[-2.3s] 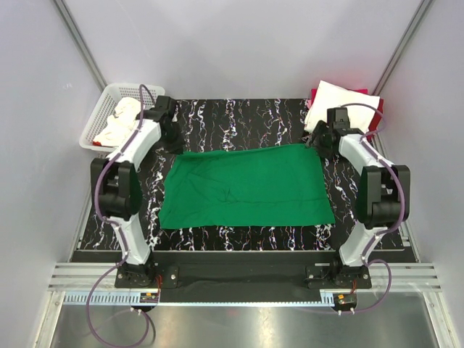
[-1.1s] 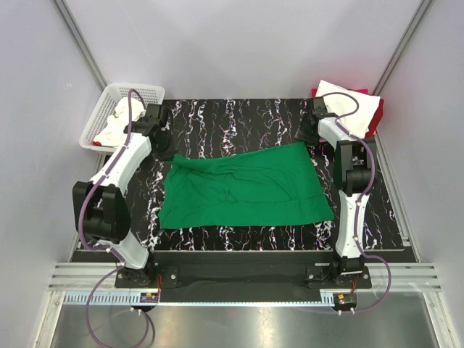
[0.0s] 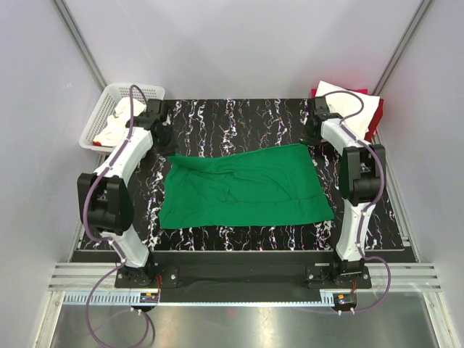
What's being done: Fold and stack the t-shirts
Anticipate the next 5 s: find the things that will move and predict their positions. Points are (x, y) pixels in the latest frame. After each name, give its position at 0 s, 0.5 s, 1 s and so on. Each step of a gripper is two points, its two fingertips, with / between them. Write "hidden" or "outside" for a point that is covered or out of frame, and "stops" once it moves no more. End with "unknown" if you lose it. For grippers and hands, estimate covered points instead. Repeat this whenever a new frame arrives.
green t-shirt: (246, 190) (246, 182) (246, 183) (246, 187) (247, 195) (247, 196) (247, 196) (247, 196) (244, 197) (238, 198) (234, 199)
robot's left gripper: (173, 154)/(173, 154) (185, 122)/(185, 122) (199, 126)/(199, 126) (184, 136)/(184, 136) (180, 160)/(180, 160) (177, 170)/(177, 170) (167, 194)/(181, 191) (178, 193)/(187, 190) (187, 189)/(194, 187) (213, 135)/(222, 133) (207, 123)/(226, 121)
robot's right gripper: (306, 143)/(306, 143) (323, 132)/(323, 132) (326, 139)/(326, 139) (326, 151)/(326, 151) (327, 164)/(327, 164) (328, 172)/(328, 172) (319, 176)/(340, 187) (305, 168)/(321, 176) (284, 180)/(295, 187) (233, 244)/(249, 247) (237, 186)/(258, 188)

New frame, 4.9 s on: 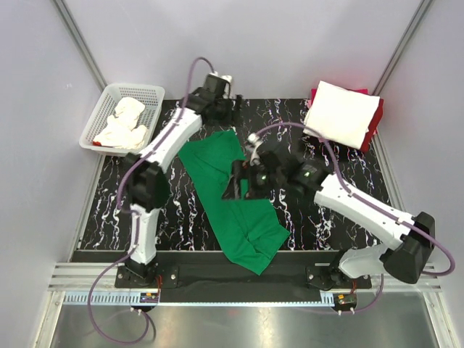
green t-shirt: (233, 199) (234, 199) (238, 184) (238, 177) (237, 173) (235, 169) (235, 173) (236, 178) (237, 182) stops
robot's left gripper: (221, 124)/(240, 124) (198, 175)/(214, 172) (209, 149)/(224, 145) (212, 130)/(230, 123) (193, 158)/(216, 154) (190, 210)/(212, 205) (194, 231)/(212, 226) (205, 241)/(208, 240) (203, 245)/(205, 244) (189, 231)/(208, 227) (168, 202)/(192, 202)
robot's right gripper: (223, 198)/(243, 198) (247, 198)/(268, 198) (258, 212)/(279, 214) (256, 214)/(277, 216) (262, 209)/(278, 213) (267, 220)/(272, 222) (265, 236)/(265, 236) (266, 240)/(266, 240) (272, 240)/(272, 240) (262, 206)/(279, 212) (249, 130)/(257, 134)

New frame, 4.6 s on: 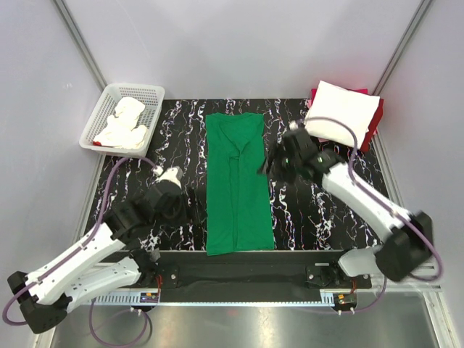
robot's left gripper: (185, 216)/(206, 214) (164, 201)/(188, 201) (161, 200)/(185, 199) stops
robot's right gripper: (258, 173)/(273, 178) (248, 125)/(256, 129) (246, 131)/(254, 135) (245, 136)/(252, 140) (245, 141)/(251, 144) (244, 141)/(250, 143) (240, 139)/(245, 140) (242, 140)/(247, 142) (244, 143)/(245, 144) (228, 147)/(229, 147) (213, 154)/(225, 152)

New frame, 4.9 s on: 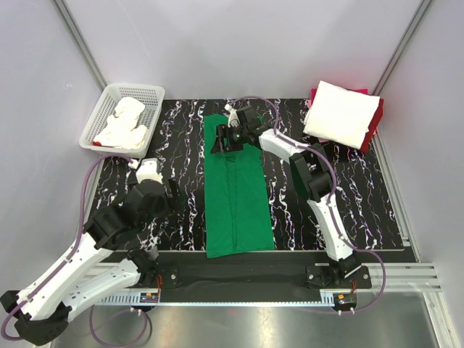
green t-shirt: (236, 185) (236, 185) (236, 185) (236, 185) (236, 185) (236, 185) (237, 185) (237, 184) (236, 170) (236, 162) (236, 158)
robot's left gripper: (159, 199)/(183, 197) (166, 202)/(191, 202) (190, 242)/(211, 242) (193, 253)/(213, 250) (195, 254)/(212, 250) (201, 252)/(211, 250) (208, 249)/(208, 249) (208, 239)/(208, 239) (199, 207)/(200, 207) (204, 173)/(204, 173) (207, 157)/(207, 157)
robot's right gripper: (212, 153)/(224, 151) (234, 152)/(251, 153) (273, 242)/(289, 247) (270, 244)/(282, 248) (271, 243)/(271, 243) (271, 243)/(271, 243) (272, 243)/(272, 243) (273, 246)/(273, 246) (269, 201)/(269, 201) (271, 171)/(271, 171) (269, 153)/(269, 153)

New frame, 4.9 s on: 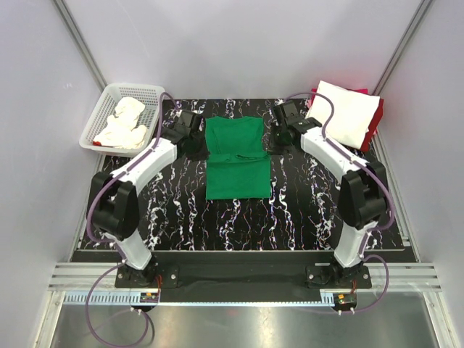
green t-shirt: (236, 158) (236, 158) (236, 158) (236, 158) (236, 156) (236, 156) (236, 156) (236, 156) (238, 171) (245, 193) (249, 193)
robot's left gripper: (207, 157)/(207, 157) (196, 151)/(210, 146) (191, 180)/(206, 174) (210, 164)/(223, 159) (211, 142)/(223, 137) (191, 161)/(203, 155) (196, 196)/(207, 190) (204, 194)/(206, 192) (208, 205)/(208, 205) (204, 222)/(204, 222) (209, 195)/(209, 195)
robot's right gripper: (269, 153)/(269, 153) (262, 139)/(277, 142) (269, 179)/(282, 185) (263, 192)/(275, 197) (262, 196)/(272, 200) (262, 195)/(271, 199) (262, 195)/(263, 195) (262, 195)/(262, 195) (268, 205)/(268, 205) (281, 217)/(281, 217) (287, 201)/(287, 201)

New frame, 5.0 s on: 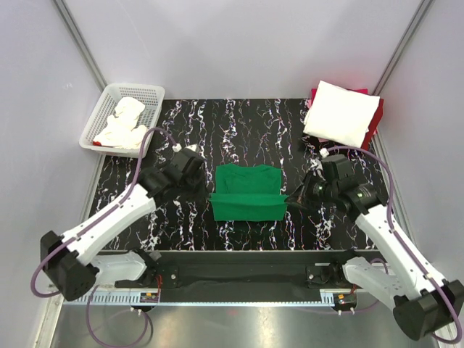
green t-shirt: (249, 193) (249, 189) (250, 187) (251, 184) (251, 183) (250, 183) (248, 185) stops
robot's left gripper: (209, 195)/(209, 195) (209, 177)/(209, 177) (215, 164)/(215, 164) (217, 157)/(218, 157) (205, 147)/(215, 144) (221, 162)/(228, 161) (223, 199)/(228, 198) (213, 185)/(219, 185) (206, 187)/(213, 187) (209, 191)/(216, 191) (224, 202)/(229, 202)
robot's right gripper: (287, 201)/(287, 201) (286, 182)/(286, 182) (288, 172)/(288, 172) (284, 165)/(284, 165) (284, 139)/(296, 146) (266, 185)/(266, 186) (263, 201)/(263, 201) (261, 196)/(267, 199) (242, 199)/(242, 199) (237, 202)/(239, 204) (258, 170)/(264, 172)

